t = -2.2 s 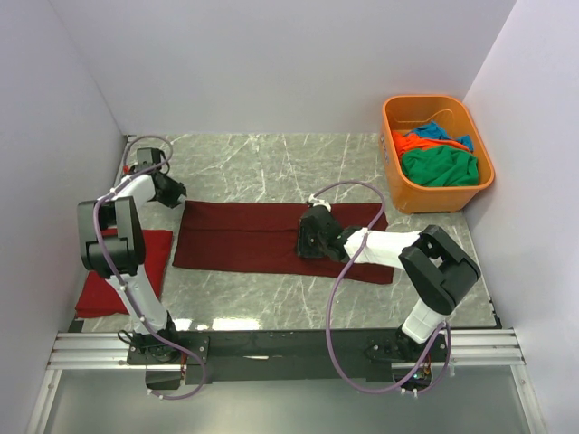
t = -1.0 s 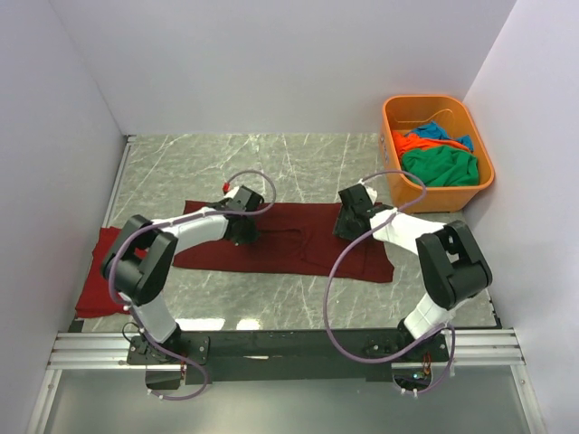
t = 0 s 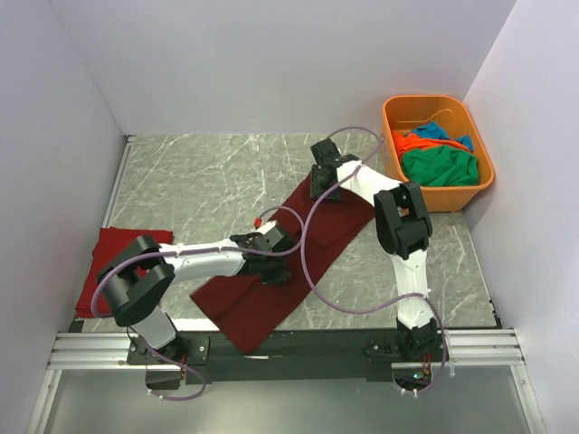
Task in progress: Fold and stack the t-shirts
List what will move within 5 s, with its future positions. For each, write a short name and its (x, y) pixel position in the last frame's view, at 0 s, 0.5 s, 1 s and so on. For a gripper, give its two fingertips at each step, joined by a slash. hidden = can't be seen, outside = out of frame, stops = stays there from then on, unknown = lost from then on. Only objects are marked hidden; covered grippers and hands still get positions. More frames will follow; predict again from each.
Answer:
maroon t-shirt: (282, 260) (282, 252) (283, 250) (283, 250) (283, 250) (282, 246) (272, 232) (265, 222) stops
robot's left gripper: (284, 279)/(284, 279) (291, 234)/(291, 234) (270, 163)/(281, 159) (286, 168)/(297, 167) (291, 172)/(302, 172) (297, 170)/(297, 170) (238, 157)/(239, 157) (220, 150)/(232, 140) (200, 208)/(209, 197) (221, 273)/(230, 264) (216, 294)/(226, 284)
robot's right gripper: (315, 200)/(326, 201) (300, 183)/(315, 182) (324, 167)/(342, 171) (345, 203)/(362, 210) (349, 205)/(354, 208) (342, 191)/(353, 196) (336, 169)/(354, 176) (332, 191)/(350, 197) (297, 239)/(310, 239) (298, 287)/(309, 285) (300, 297)/(310, 295)

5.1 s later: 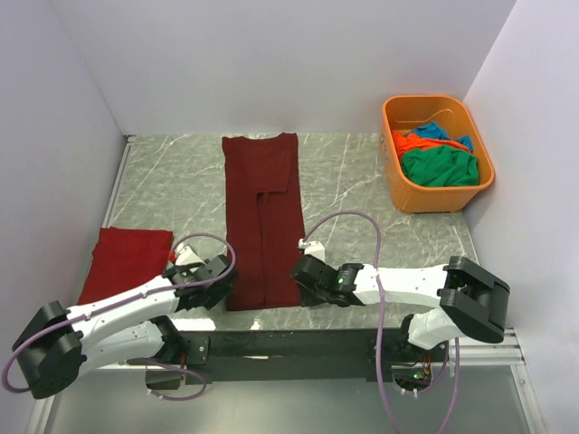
maroon t-shirt: (265, 222) (265, 222) (266, 226) (266, 219) (264, 200) (264, 196) stops
robot's left gripper: (217, 296)/(227, 287) (227, 299)/(233, 294) (235, 302)/(235, 302) (237, 284)/(237, 284) (235, 223)/(235, 223) (233, 210)/(233, 210) (229, 204)/(229, 203) (218, 194)/(220, 192) (236, 202)/(236, 202) (235, 192)/(239, 188) (232, 194)/(233, 193)
robot's right gripper: (301, 298)/(309, 296) (306, 298)/(306, 298) (314, 301)/(314, 301) (304, 275)/(304, 275) (290, 214)/(290, 214) (296, 201)/(296, 201) (301, 195)/(302, 195) (297, 188)/(308, 190) (282, 205)/(290, 206) (284, 210)/(292, 211) (260, 205)/(266, 207)

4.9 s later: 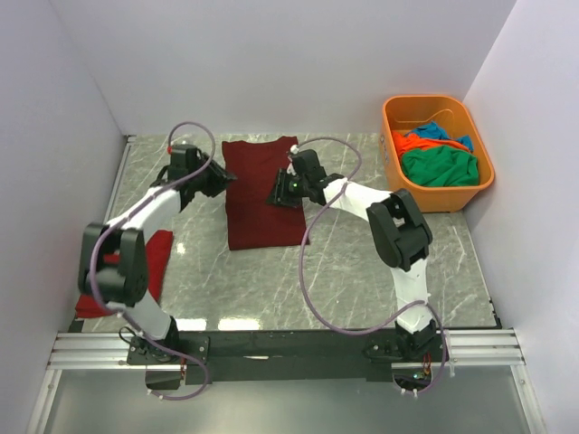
maroon t-shirt: (264, 193) (264, 193) (264, 193) (264, 193) (264, 193) (264, 193) (264, 193) (264, 193) (264, 193) (264, 194) (269, 204)
robot's left gripper: (230, 184)/(235, 179) (237, 232)/(237, 232) (234, 238)/(234, 238) (232, 240)/(232, 240) (231, 241)/(231, 241) (228, 225)/(230, 222) (232, 245)/(233, 244) (225, 246)/(229, 242) (223, 251)/(228, 246) (228, 250)/(232, 245) (235, 247)/(235, 247)
robot's right gripper: (266, 203)/(273, 205) (253, 208)/(258, 210) (263, 200)/(267, 203) (278, 192)/(282, 195) (291, 188)/(296, 191) (302, 187)/(307, 190) (298, 235)/(303, 237) (305, 239)/(311, 241) (306, 239)/(314, 242) (304, 239)/(310, 242) (305, 243)/(305, 243)

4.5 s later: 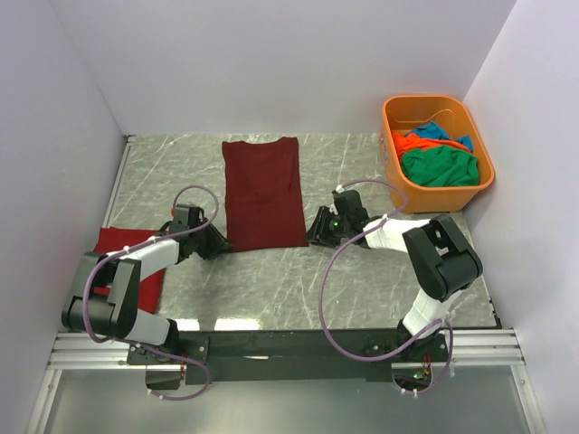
maroon t-shirt: (264, 193) (269, 204) (276, 221) (281, 233) (281, 218) (281, 207) (281, 200) (281, 195) (281, 193) (288, 229) (290, 253)
robot's left gripper: (227, 250)/(232, 245) (235, 247)/(235, 247) (243, 276)/(243, 276) (243, 285)/(243, 285) (246, 244)/(246, 244) (246, 194)/(246, 194) (248, 176)/(250, 173) (234, 169)/(240, 162) (268, 198)/(268, 198) (272, 226)/(272, 226) (264, 263)/(265, 263)
robot's right gripper: (304, 239)/(311, 242) (305, 243)/(305, 243) (320, 273)/(320, 273) (329, 280)/(329, 280) (327, 244)/(327, 244) (320, 198)/(320, 198) (315, 166)/(321, 170) (314, 169)/(328, 175) (293, 194)/(301, 196) (303, 228)/(309, 229) (314, 255)/(321, 255)

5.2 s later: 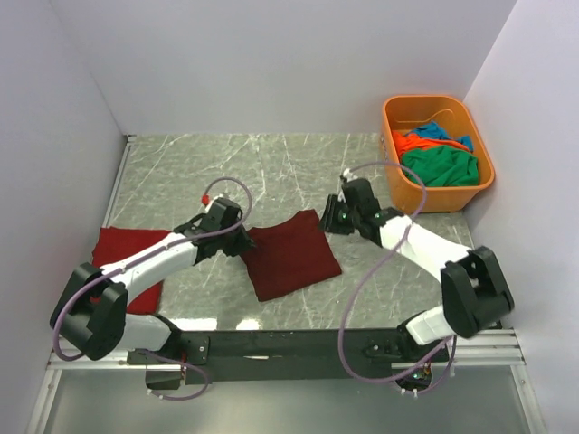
maroon t-shirt: (289, 256) (289, 256) (289, 256) (289, 256) (283, 249) (278, 241) (276, 239) (276, 239) (276, 239) (267, 231) (228, 211)
robot's left gripper: (251, 247)/(254, 245) (238, 246)/(245, 242) (240, 244)/(246, 241) (242, 240)/(244, 240) (238, 230)/(238, 230) (228, 226)/(230, 225) (218, 223)/(231, 211) (230, 258)/(244, 246) (244, 254)/(254, 247) (240, 245)/(240, 245) (194, 210)/(194, 210)
robot's right gripper: (318, 228)/(324, 229) (312, 220)/(320, 222) (310, 219)/(317, 220) (312, 219)/(312, 219) (311, 212)/(311, 212) (305, 203)/(308, 204) (310, 193)/(322, 197) (299, 229)/(309, 230) (301, 234)/(311, 235) (305, 235)/(315, 236) (311, 227)/(321, 229)

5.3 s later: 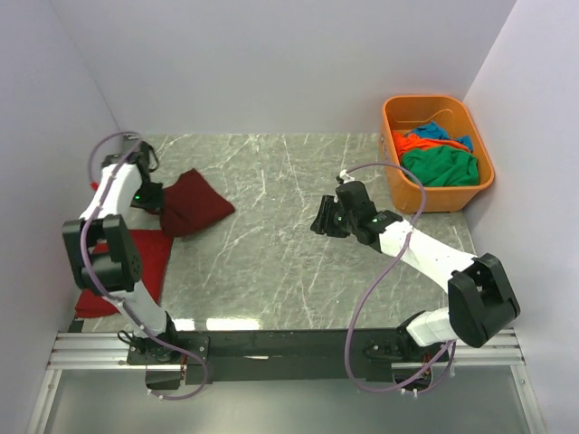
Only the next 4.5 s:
maroon t-shirt: (191, 204) (154, 207) (135, 208) (132, 214) (132, 234) (132, 254) (131, 267) stops
robot's left gripper: (162, 210)/(162, 210) (131, 201)/(131, 201) (117, 196)/(117, 196) (112, 194)/(112, 194) (106, 192)/(106, 192) (112, 211)/(112, 211) (114, 282)/(122, 249) (121, 261)/(133, 228) (216, 234)/(241, 216) (258, 233)/(286, 223)
robot's right gripper: (312, 227)/(322, 229) (313, 226)/(323, 228) (314, 227)/(324, 229) (316, 227)/(326, 229) (317, 225)/(327, 227) (317, 228)/(327, 230) (313, 249)/(323, 249) (314, 253)/(324, 253) (322, 242)/(334, 242) (333, 229)/(345, 230)

